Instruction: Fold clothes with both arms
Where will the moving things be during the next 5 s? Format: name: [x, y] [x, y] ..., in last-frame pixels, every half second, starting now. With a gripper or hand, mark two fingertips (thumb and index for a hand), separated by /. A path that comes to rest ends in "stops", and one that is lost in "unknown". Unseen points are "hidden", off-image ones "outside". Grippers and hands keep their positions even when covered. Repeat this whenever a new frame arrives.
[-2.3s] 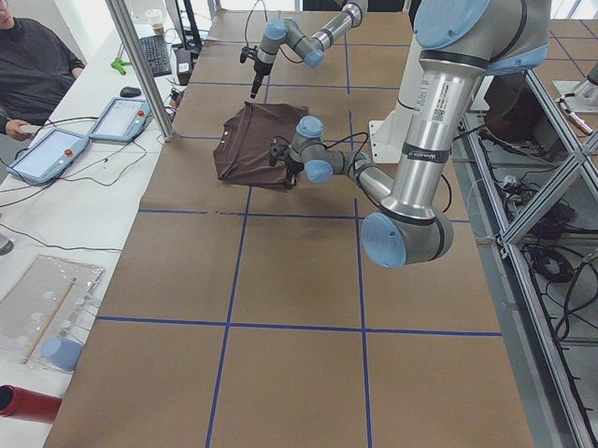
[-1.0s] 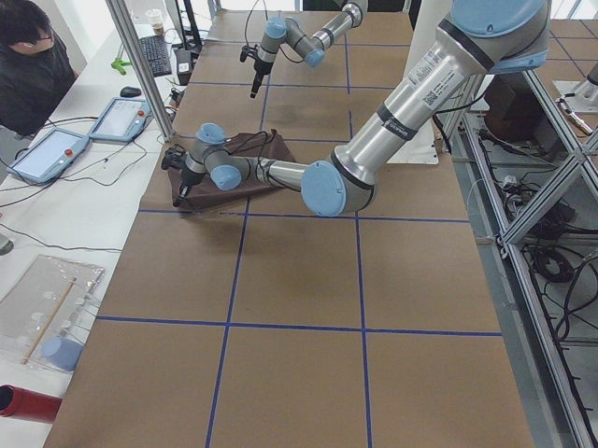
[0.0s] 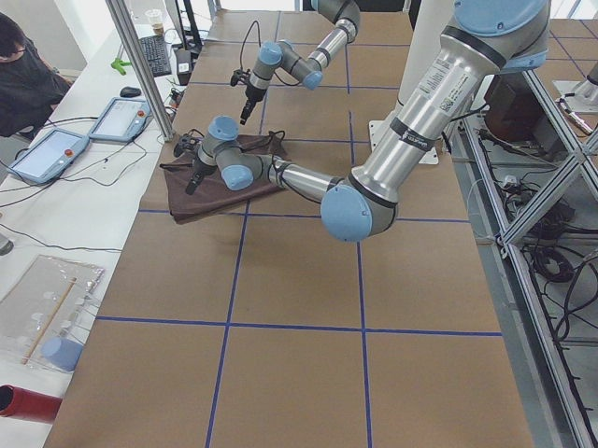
dark brown shirt: [224, 177] [224, 177] [224, 177] [224, 177] [239, 168] [254, 160] [270, 150] [285, 140] stops
robot's left gripper: [189, 193]/[200, 176] [191, 192]/[202, 174] [191, 192]/[202, 175] [191, 193]/[203, 175] [192, 192]/[203, 175] [193, 191]/[204, 174] [193, 190]/[205, 173] [195, 189]/[206, 172] [208, 186]/[218, 168] [231, 185]/[240, 166] [241, 186]/[249, 166]
robot's right gripper: [242, 124]/[247, 114] [243, 136]/[247, 129] [246, 139]/[249, 132] [247, 139]/[249, 134] [250, 138]/[250, 138] [269, 130]/[269, 130] [299, 121]/[299, 121] [314, 113]/[314, 113] [317, 114]/[316, 110] [328, 120]/[323, 109] [329, 121]/[325, 115]

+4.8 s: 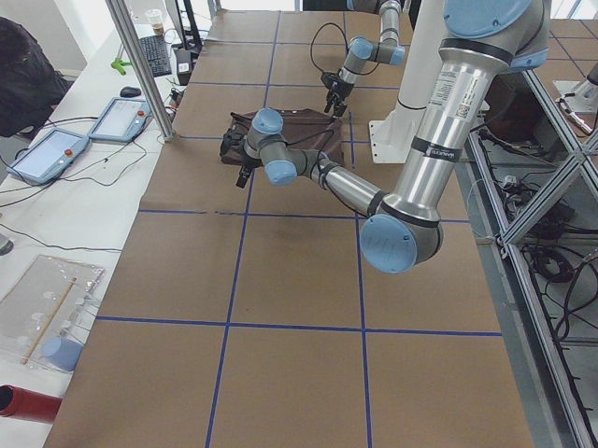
hand on the left: outside outside outside outside [58, 66]/[64, 72] [59, 67]/[66, 73] [61, 68]/[67, 75] [64, 72]/[71, 79] [66, 74]/[73, 81] stops
hand on the right: outside outside [60, 86]/[66, 91] [57, 75]/[63, 82] [54, 64]/[59, 73] [56, 63]/[61, 71] [57, 63]/[64, 71] [48, 52]/[51, 55] [29, 32]/[27, 28] [31, 33]/[28, 30] [49, 53]/[51, 55]
robot's left gripper: [239, 186]/[247, 166] [242, 186]/[250, 166] [243, 186]/[250, 166] [244, 186]/[251, 167] [244, 187]/[252, 168] [245, 187]/[252, 168] [245, 187]/[252, 168] [245, 187]/[252, 167] [246, 187]/[253, 167] [249, 182]/[256, 163] [289, 163]/[289, 142]
robot's right gripper: [331, 122]/[325, 112] [328, 120]/[325, 116] [329, 120]/[326, 115] [331, 120]/[328, 116] [333, 121]/[330, 116] [333, 120]/[330, 116] [331, 118]/[331, 117] [332, 112]/[331, 111] [337, 112]/[337, 112] [338, 114]/[338, 110] [330, 106]/[330, 102]

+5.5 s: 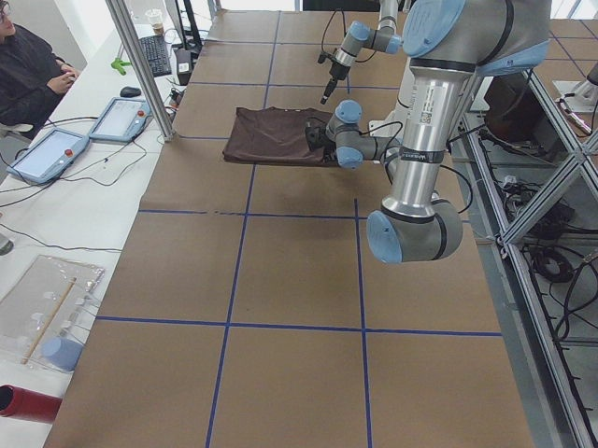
hand on the left: [70, 75]/[76, 79] [50, 53]/[51, 55] [30, 31]/[27, 30] [32, 32]/[30, 31] [52, 53]/[55, 55] [71, 72]/[77, 76] stops
hand on the right: [66, 71]/[72, 77] [66, 72]/[72, 78] [66, 73]/[72, 79] [65, 73]/[72, 78] [65, 71]/[72, 76] [64, 68]/[70, 73] [45, 51]/[47, 51] [26, 34]/[23, 30] [23, 29]/[21, 23] [47, 45]/[54, 43] [60, 53]/[72, 54]
robot's left gripper: [322, 161]/[318, 148] [336, 164]/[332, 151] [341, 167]/[337, 155] [344, 168]/[341, 155] [345, 167]/[341, 157] [343, 162]/[343, 161] stops
robot's right gripper: [321, 104]/[324, 99] [321, 104]/[324, 99] [321, 105]/[324, 100] [321, 105]/[324, 100] [321, 105]/[324, 100] [321, 106]/[324, 100] [321, 112]/[327, 105] [327, 119]/[333, 111] [333, 121]/[339, 113] stops

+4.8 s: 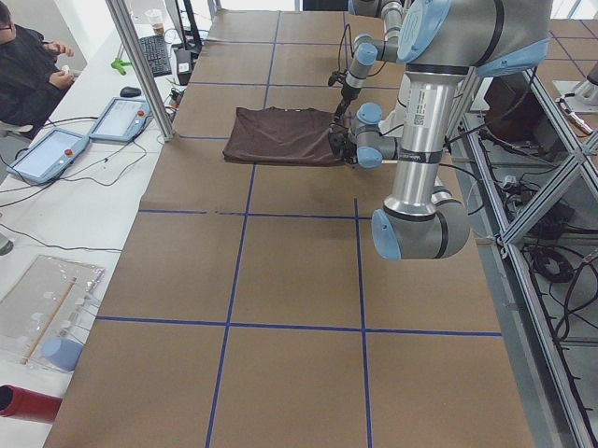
dark brown shirt: [286, 136] [286, 136] [286, 136] [286, 136] [286, 136] [290, 136] [293, 139] [296, 141] stops
robot's left gripper: [343, 160]/[343, 159] [343, 160]/[343, 159] [343, 160]/[343, 159] [343, 160]/[343, 159] [343, 159]/[343, 159] [348, 144]/[347, 143] [362, 119]/[362, 119] [342, 129]/[341, 128] [311, 138]/[311, 138] [291, 144]/[290, 143] [278, 153]/[278, 153]
robot's right gripper: [335, 122]/[341, 113] [335, 122]/[341, 114] [336, 123]/[341, 116] [337, 123]/[339, 121] [336, 122]/[337, 121] [336, 112]/[336, 112] [347, 88]/[347, 88] [330, 95]/[330, 95] [301, 107]/[301, 106] [286, 115]/[287, 115] [281, 115]/[281, 115]

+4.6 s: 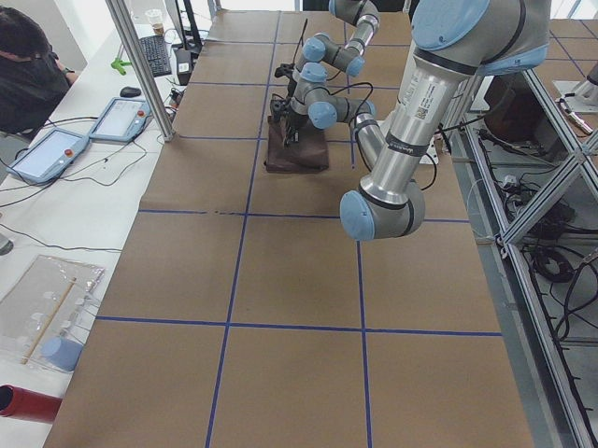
robot's left gripper: [287, 146]/[286, 145] [276, 156]/[276, 156] [275, 162]/[275, 155] [274, 162]/[276, 145] [274, 162]/[276, 145] [274, 162]/[276, 145] [274, 162]/[276, 145] [276, 165]/[278, 148] [277, 173]/[277, 158] [268, 183]/[268, 168] [250, 189]/[251, 173]
robot's right gripper: [284, 116]/[285, 115] [280, 116]/[280, 115] [276, 120]/[280, 115] [283, 128]/[288, 117] [290, 135]/[290, 122] [285, 135]/[285, 121] [262, 129]/[265, 114] [246, 116]/[250, 103] [248, 111]/[252, 98] stops

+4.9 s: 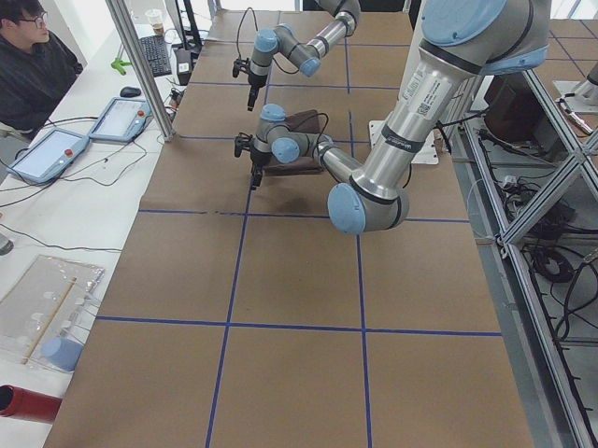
robot's left gripper: [253, 189]/[254, 174] [248, 174]/[250, 158] [264, 161]/[268, 144] [258, 178]/[265, 159] [268, 246]/[270, 221] [290, 317]/[292, 283] [310, 339]/[309, 303] [304, 330]/[306, 295] [298, 320]/[302, 287] [290, 316]/[296, 283] [290, 315]/[295, 282]
robot's right gripper: [250, 110]/[253, 97] [257, 105]/[260, 93] [268, 77]/[267, 66] [275, 42]/[272, 31] [296, 21]/[292, 12] [302, 9]/[301, 1] stops

